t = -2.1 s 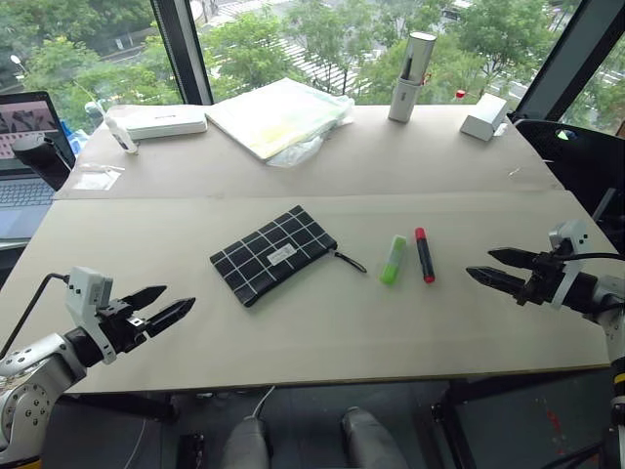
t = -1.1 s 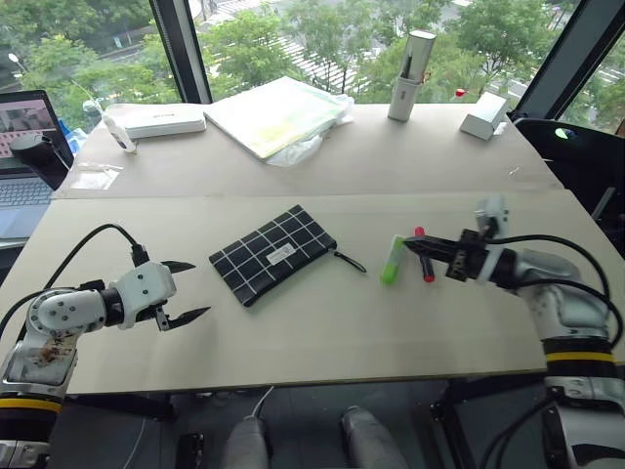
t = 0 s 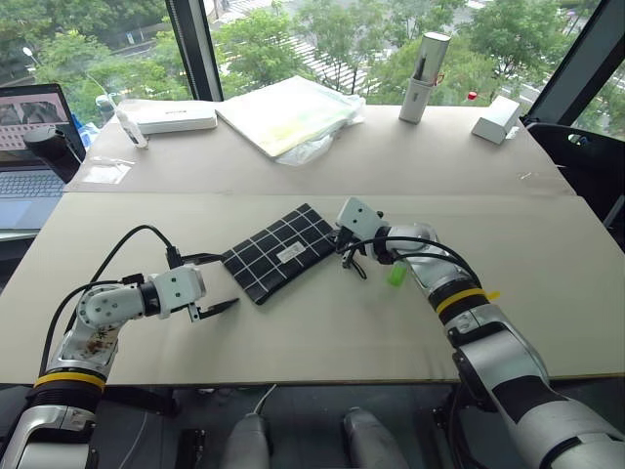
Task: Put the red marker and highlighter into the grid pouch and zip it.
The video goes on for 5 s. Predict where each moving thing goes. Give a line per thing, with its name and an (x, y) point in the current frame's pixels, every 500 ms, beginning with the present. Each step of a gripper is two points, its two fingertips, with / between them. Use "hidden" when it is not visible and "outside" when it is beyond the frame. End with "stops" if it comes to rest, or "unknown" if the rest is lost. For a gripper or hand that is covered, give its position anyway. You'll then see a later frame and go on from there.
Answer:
black grid pouch: (283, 253) (289, 253) (294, 255) (295, 255) (294, 252) (294, 246) (297, 241) (298, 242) (300, 242) (303, 242) (306, 241)
left gripper: (228, 257)/(239, 299) (236, 256)/(249, 298) (266, 250)/(273, 294) (281, 251)/(291, 287) (296, 270)/(297, 274) (294, 263)/(295, 267) (294, 256)/(296, 260) (296, 256)/(298, 260) (298, 256)/(300, 260) (303, 254)/(305, 258) (304, 252)/(306, 256)
right gripper: (326, 237)/(330, 234) (329, 240)/(333, 237) (333, 243)/(337, 240) (333, 243)/(337, 240) (334, 243)/(338, 240) (347, 243)/(358, 234) (360, 235)/(376, 221) (354, 244)/(363, 235) (341, 253)/(345, 249) (306, 265)/(310, 261) (290, 280)/(296, 270)

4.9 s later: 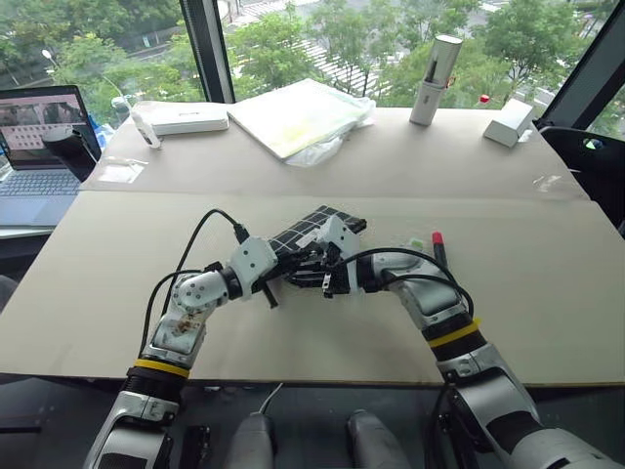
black grid pouch: (305, 241) (310, 240) (314, 242) (317, 242) (313, 241) (310, 240) (311, 241) (318, 241) (319, 244) (322, 248) (325, 250)
red and black marker: (440, 260) hidden hidden (447, 261) (453, 257) (458, 253) (405, 235) (391, 235) (398, 236) (373, 241) hidden
left gripper: (304, 252)/(306, 256) (308, 252)/(310, 256) (311, 255)/(313, 258) (313, 255)/(315, 259) (309, 252)/(311, 256) (305, 249)/(307, 253) (303, 249)/(305, 253) (310, 251)/(311, 255) (310, 252)/(311, 256) (313, 256)/(315, 260) (317, 258)/(319, 262)
right gripper: (286, 279)/(290, 276) (307, 280)/(319, 250) (388, 262)/(415, 245) (436, 257)/(468, 247) (445, 260)/(467, 253) (455, 262)/(465, 258) (415, 243)/(420, 235) (402, 240)/(405, 232) (410, 240)/(412, 232) (380, 246)/(382, 238) (348, 255)/(350, 240)

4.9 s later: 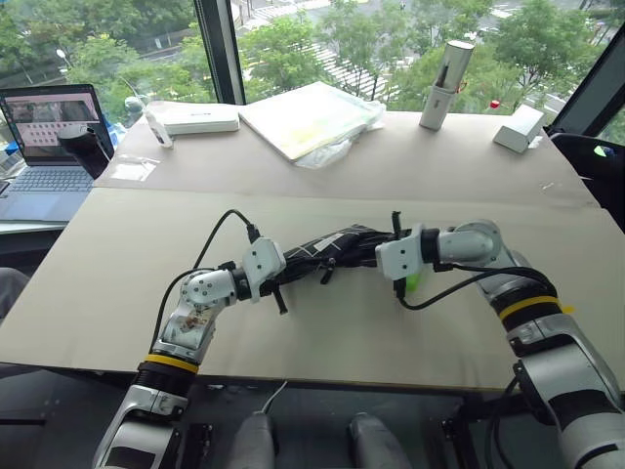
green highlighter: (417, 267) (417, 267) (412, 266) (417, 267) (415, 267) (410, 261) (410, 236) (394, 248) (370, 241) (337, 250) (338, 241)
right gripper: (349, 254)/(350, 245) (345, 260)/(352, 219) (405, 221)/(423, 198) (407, 244)/(433, 232) (397, 264)/(424, 252) (401, 267)/(416, 261) (405, 245)/(415, 230) (394, 256)/(398, 238) (370, 249)/(372, 231) (329, 262)/(330, 243) (343, 252)/(349, 210)

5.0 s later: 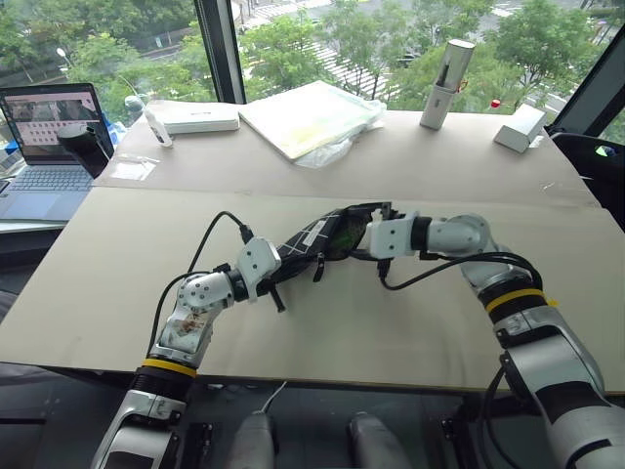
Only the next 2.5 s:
right gripper: (343, 252)/(349, 210) (366, 311)/(376, 286) (301, 278)/(321, 258) (324, 270)/(330, 264) (380, 235)/(384, 232) (408, 243)/(418, 235)

